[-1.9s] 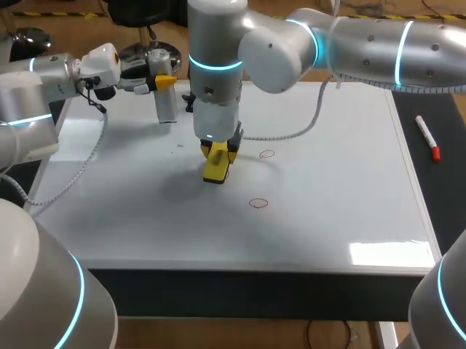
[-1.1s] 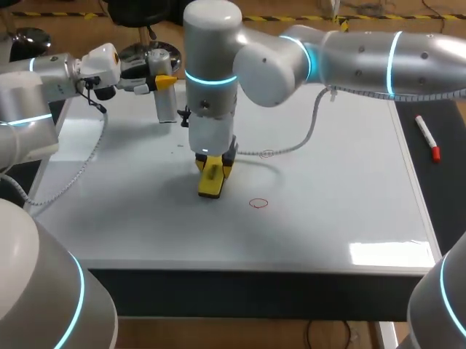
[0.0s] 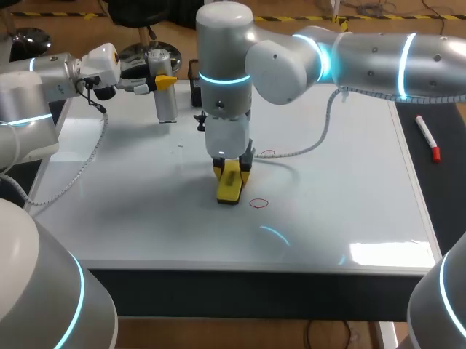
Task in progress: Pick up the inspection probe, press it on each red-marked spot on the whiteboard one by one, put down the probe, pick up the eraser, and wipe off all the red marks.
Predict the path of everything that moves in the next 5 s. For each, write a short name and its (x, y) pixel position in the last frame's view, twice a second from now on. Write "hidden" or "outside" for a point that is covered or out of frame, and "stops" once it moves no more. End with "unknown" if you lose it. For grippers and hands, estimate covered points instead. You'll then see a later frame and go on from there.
yellow whiteboard eraser: (231, 181) (223, 178) (216, 174) (214, 175) (227, 179) (231, 179) (229, 158) (240, 153) (274, 145) (304, 132) (310, 127)
robot's right gripper: (234, 179) (216, 161) (210, 164) (216, 172) (229, 177) (235, 178) (230, 152) (242, 150) (277, 142) (308, 129) (316, 123)

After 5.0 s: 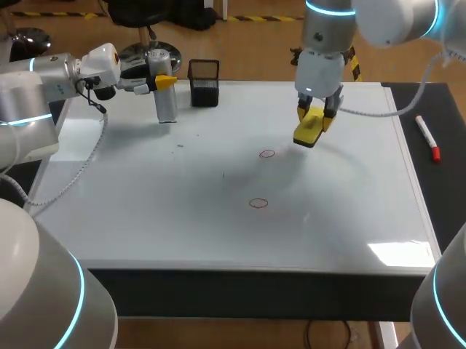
yellow whiteboard eraser: (310, 127) (312, 128) (328, 115) (344, 102) (355, 95) (360, 90) stops
gray cylindrical inspection probe: (164, 87) (164, 87) (164, 87) (164, 87) (164, 87) (164, 87) (164, 87) (164, 87) (206, 89) (242, 92) (253, 106)
robot's left gripper: (170, 69) (170, 69) (170, 69) (170, 69) (170, 69) (170, 69) (170, 69) (171, 69) (214, 73) (252, 77) (264, 90)
robot's right gripper: (316, 123) (317, 124) (325, 115) (349, 99) (363, 93) (366, 88) stops

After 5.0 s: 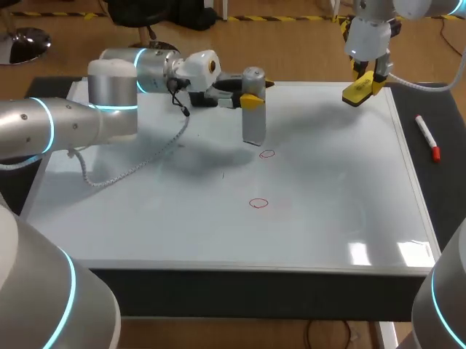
gray cylindrical inspection probe: (253, 106) (262, 119) (266, 121) (267, 122) (267, 122) (263, 117) (258, 109) (253, 101) (233, 92) (204, 84) (175, 76)
robot's left gripper: (264, 90) (272, 103) (277, 106) (278, 108) (278, 107) (277, 108) (278, 102) (273, 91) (230, 68) (198, 56) (180, 57)

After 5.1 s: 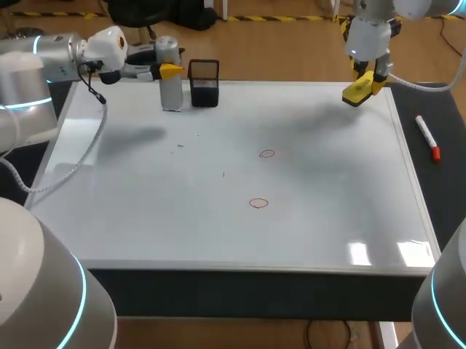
yellow whiteboard eraser: (361, 89) (361, 89) (352, 91) (337, 98) (305, 117) (276, 134) (260, 145) (261, 151) (273, 152) (282, 152) (275, 135)
robot's right gripper: (368, 86) (368, 86) (367, 86) (341, 92) (310, 106) (277, 132) (261, 140) (265, 149) (277, 149) (286, 149) (279, 131)

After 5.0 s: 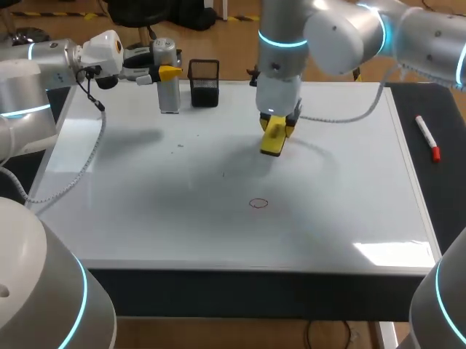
yellow whiteboard eraser: (275, 135) (259, 144) (262, 146) (267, 149) (279, 149) (283, 141) (297, 123) (319, 106) (327, 94) (327, 91) (326, 89)
robot's right gripper: (279, 131) (263, 140) (258, 146) (271, 147) (284, 148) (285, 136) (300, 121) (325, 100) (333, 91) (332, 87) (332, 86)

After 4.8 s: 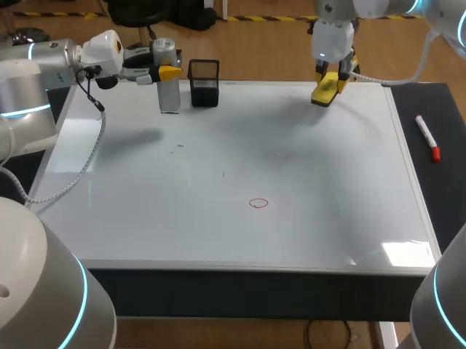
gray cylindrical inspection probe: (167, 76) (167, 76) (191, 95) (214, 113) (235, 131) (247, 152) (257, 166) (260, 170) (258, 172) (258, 165) (243, 140)
robot's left gripper: (175, 59) (175, 59) (186, 72) (219, 96) (247, 117) (261, 140) (269, 153) (271, 156) (269, 159) (269, 158) (257, 127)

